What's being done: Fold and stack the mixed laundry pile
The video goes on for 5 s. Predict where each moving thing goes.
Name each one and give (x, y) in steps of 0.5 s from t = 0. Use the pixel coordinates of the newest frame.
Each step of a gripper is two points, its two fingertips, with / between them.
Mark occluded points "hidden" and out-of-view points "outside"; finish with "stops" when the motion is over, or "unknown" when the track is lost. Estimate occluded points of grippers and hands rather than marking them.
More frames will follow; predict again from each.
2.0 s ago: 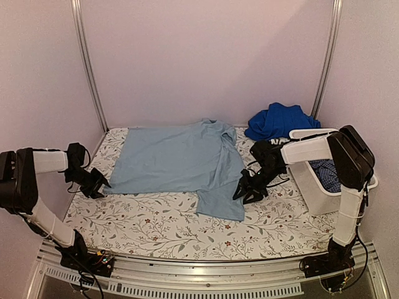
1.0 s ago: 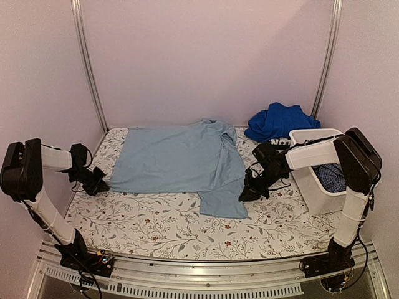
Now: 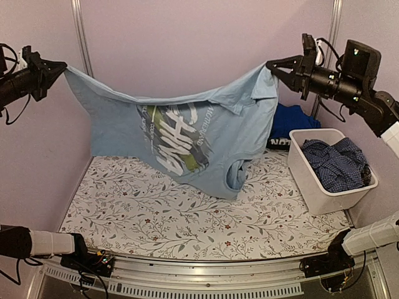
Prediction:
light blue T-shirt: (186, 134) (187, 159) (186, 89) (196, 110) (191, 150) (190, 166) (192, 177) (191, 173) (191, 168) stops
left gripper: (67, 64)/(66, 66) (83, 80)/(83, 81) (108, 39)/(107, 41) (114, 107)/(113, 109) (118, 160)/(117, 161) (110, 195)/(109, 196) (110, 214)/(110, 216) (113, 202)/(112, 205) (116, 188)/(115, 191) (117, 182)/(113, 189) (115, 187)/(107, 199)
right gripper: (266, 64)/(266, 66) (258, 49)/(259, 51) (267, 29)/(268, 31) (257, 87)/(259, 89) (256, 150)/(257, 152) (260, 194)/(261, 196) (263, 215)/(264, 217) (257, 196)/(259, 198) (250, 172)/(254, 175) (251, 162)/(256, 167) (258, 169)/(266, 178)

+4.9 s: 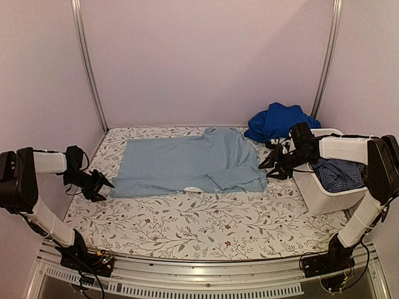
light blue T-shirt: (190, 165) (190, 165) (190, 166) (188, 176) stops
left gripper: (115, 187)/(107, 199) (116, 191)/(112, 199) (115, 196)/(114, 199) (107, 205)/(106, 207) (106, 184)/(96, 194) (159, 175)/(150, 181) (211, 200)/(202, 203) (226, 214)/(215, 216) (232, 215)/(223, 217) (227, 216)/(223, 217) (229, 223)/(221, 225)
right gripper: (258, 168)/(266, 176) (257, 181)/(263, 186) (258, 190)/(260, 192) (263, 207)/(265, 209) (259, 193)/(268, 198) (255, 190)/(265, 195) (256, 191)/(263, 195) (257, 192)/(261, 194) stops

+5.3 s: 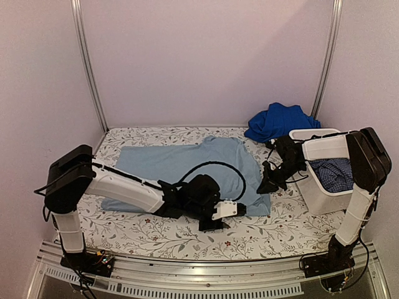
left gripper: (230, 227)/(219, 229) (228, 224)/(221, 225) (225, 217)/(222, 218) (223, 199)/(221, 200) (215, 190)/(213, 192) (210, 186)/(208, 188) (207, 185)/(205, 186) (205, 186)/(204, 188) (205, 186)/(203, 187) stops
right gripper: (256, 192)/(258, 194) (256, 193)/(258, 194) (256, 190)/(257, 191) (252, 172)/(253, 174) (247, 165)/(249, 167) (243, 161)/(245, 163) (241, 157)/(243, 159) (237, 157)/(242, 160) (232, 160)/(240, 164) (229, 164)/(236, 168) (230, 164)/(234, 166)

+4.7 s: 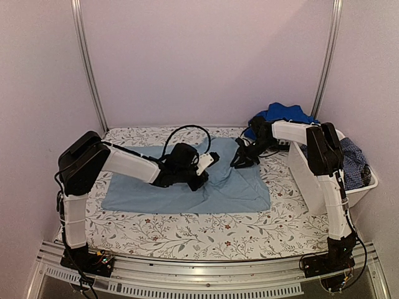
left gripper: (204, 184)/(202, 185) (202, 183)/(200, 184) (200, 181)/(198, 182) (200, 179)/(197, 181) (180, 173)/(174, 177) (143, 177)/(137, 182) (112, 180)/(105, 187) (110, 179)/(103, 186) (108, 179)/(101, 185) (107, 178)/(101, 184) (110, 181)/(105, 184)
right gripper: (230, 166)/(234, 168) (230, 162)/(233, 164) (230, 159)/(233, 161) (229, 155)/(233, 158) (221, 161)/(228, 164) (200, 176)/(205, 179) (183, 190)/(185, 192) (184, 197)/(187, 200) (185, 197)/(187, 199) (185, 192)/(187, 194) (185, 190)/(187, 192)

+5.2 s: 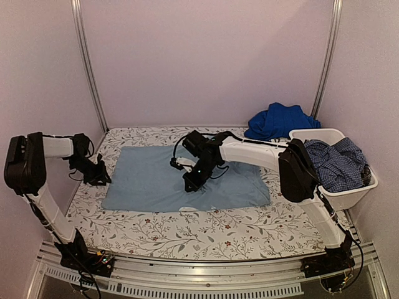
light blue T-shirt: (187, 176) (187, 176) (187, 176) (187, 176) (187, 176) (187, 176) (186, 184) (186, 195) (186, 199) stops
left gripper: (112, 182)/(107, 185) (115, 186)/(110, 188) (113, 186)/(112, 187) (112, 181)/(110, 183) (117, 177)/(111, 181) (125, 185)/(118, 192) (126, 205)/(119, 212) (122, 200)/(114, 209) (127, 171)/(116, 180) (135, 144)/(122, 150) (126, 153)/(116, 158)
right gripper: (185, 190)/(187, 192) (185, 190)/(187, 192) (186, 189)/(188, 191) (187, 187)/(189, 189) (210, 180)/(218, 181) (232, 187)/(243, 187) (240, 206)/(251, 208) (243, 213)/(255, 216) (240, 185)/(252, 188) (238, 145)/(249, 147) (238, 155)/(246, 157)

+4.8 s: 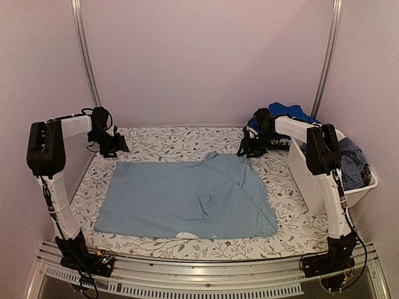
left gripper: (129, 151)/(117, 156) (121, 158)/(113, 162) (122, 160)/(117, 162) (123, 160)/(121, 161) (121, 155)/(120, 157) (119, 154)/(118, 156) (119, 154)/(117, 156) (117, 154)/(116, 156) (112, 156)/(111, 158) (106, 170)/(105, 172) (109, 181)/(107, 182)
right gripper: (237, 155)/(247, 158) (239, 155)/(244, 156) (240, 153)/(243, 155) (241, 151)/(243, 153) (242, 148)/(244, 150) (241, 146)/(244, 149) (240, 147)/(244, 150) (242, 150)/(244, 152) (243, 151)/(245, 153) (246, 165)/(247, 167) (246, 179)/(248, 181)

